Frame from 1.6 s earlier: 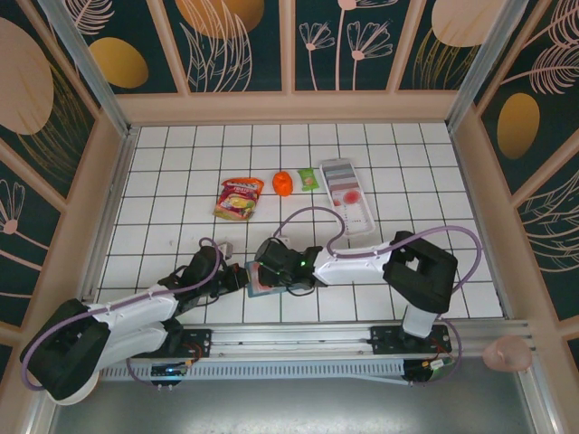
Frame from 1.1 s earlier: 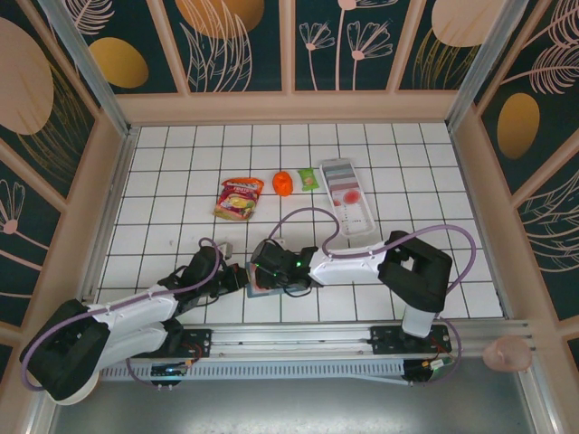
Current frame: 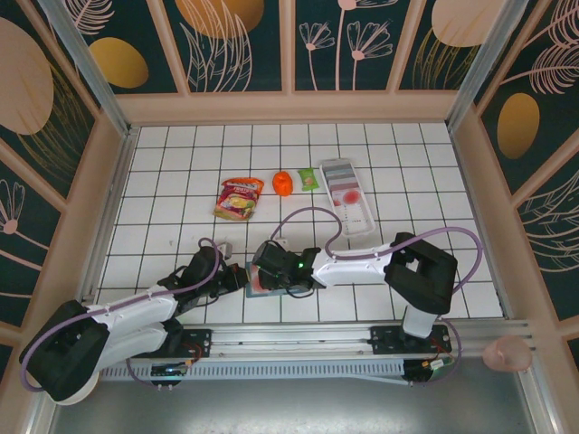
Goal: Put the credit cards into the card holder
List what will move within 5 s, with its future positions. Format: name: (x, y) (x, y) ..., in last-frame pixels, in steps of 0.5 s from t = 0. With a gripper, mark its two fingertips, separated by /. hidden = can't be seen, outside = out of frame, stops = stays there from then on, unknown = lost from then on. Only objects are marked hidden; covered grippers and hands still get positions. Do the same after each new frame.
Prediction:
robot's right gripper: (265, 278)/(276, 277) (262, 277)/(272, 276) (263, 279)/(271, 277) (263, 279)/(272, 278) (264, 280)/(274, 278) (261, 281)/(271, 279) (263, 279)/(274, 277) (279, 281)/(291, 279) (276, 283)/(288, 282) (261, 281)/(273, 280) (253, 279)/(263, 279)

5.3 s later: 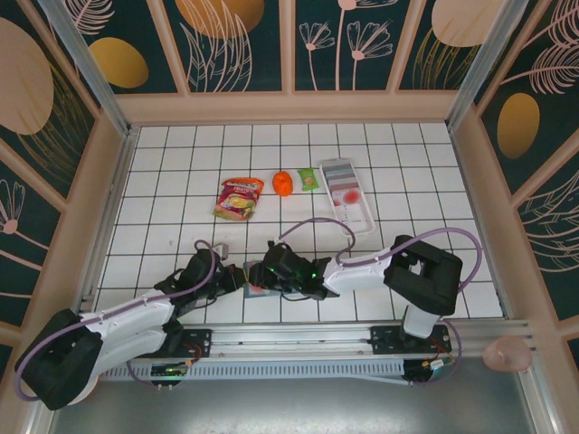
robot's left gripper: (244, 276)/(244, 276) (241, 273)/(242, 272) (237, 269)/(237, 269) (240, 267)/(243, 266) stops
robot's right gripper: (252, 276)/(261, 278) (246, 267)/(253, 270) (242, 260)/(249, 262) (273, 227)/(283, 215) (336, 201)/(339, 184) (355, 198)/(353, 182) (350, 190)/(347, 175) (347, 190)/(343, 175) (343, 195)/(340, 179) (341, 203)/(338, 188) (343, 197)/(340, 184)

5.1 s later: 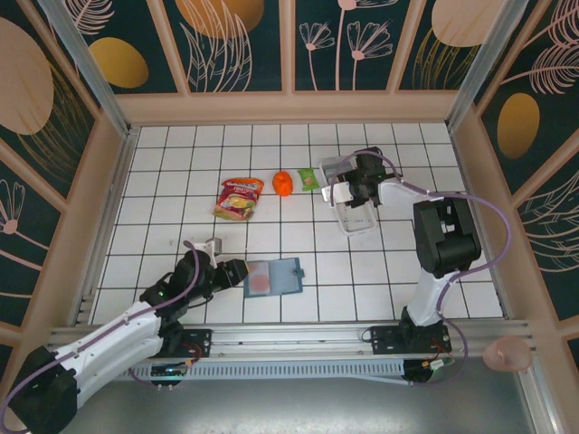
white card with red circles: hidden hidden hidden hidden hidden hidden hidden (326, 193) (295, 213) (278, 258) (276, 270)
robot's right gripper: (344, 196)/(340, 183) (344, 194)/(341, 185) (344, 193)/(342, 185) (345, 191)/(342, 184) (345, 190)/(344, 185) (346, 195)/(345, 194) (346, 197)/(346, 197) (327, 177)/(327, 176) (291, 229)/(291, 229) (278, 260)/(279, 261) (280, 264)/(280, 264)

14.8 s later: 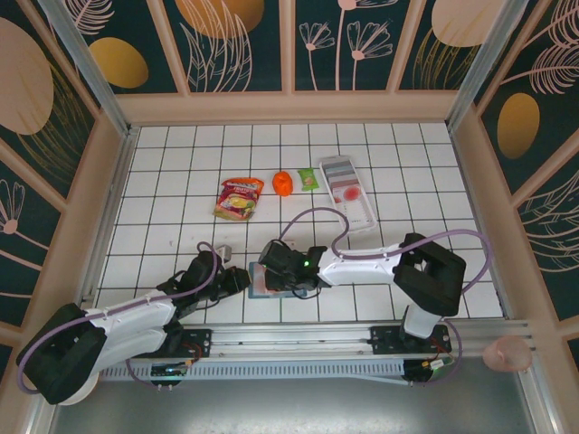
robot's left gripper: (247, 279)/(250, 278) (247, 280)/(250, 279) (248, 279)/(250, 278) (248, 279)/(250, 278) (248, 279)/(250, 278) (248, 279)/(250, 278) (248, 280)/(250, 279) (247, 280)/(250, 279) (246, 281)/(249, 280) (241, 268)/(246, 266) (252, 272)/(254, 271)
robot's right gripper: (272, 281)/(283, 280) (274, 281)/(285, 280) (273, 282)/(285, 281) (263, 286)/(275, 285) (264, 278)/(276, 277) (268, 278)/(280, 277) (268, 280)/(280, 279) (264, 278)/(275, 277) (263, 279)/(274, 278) (276, 274)/(288, 273) (285, 274)/(296, 274)

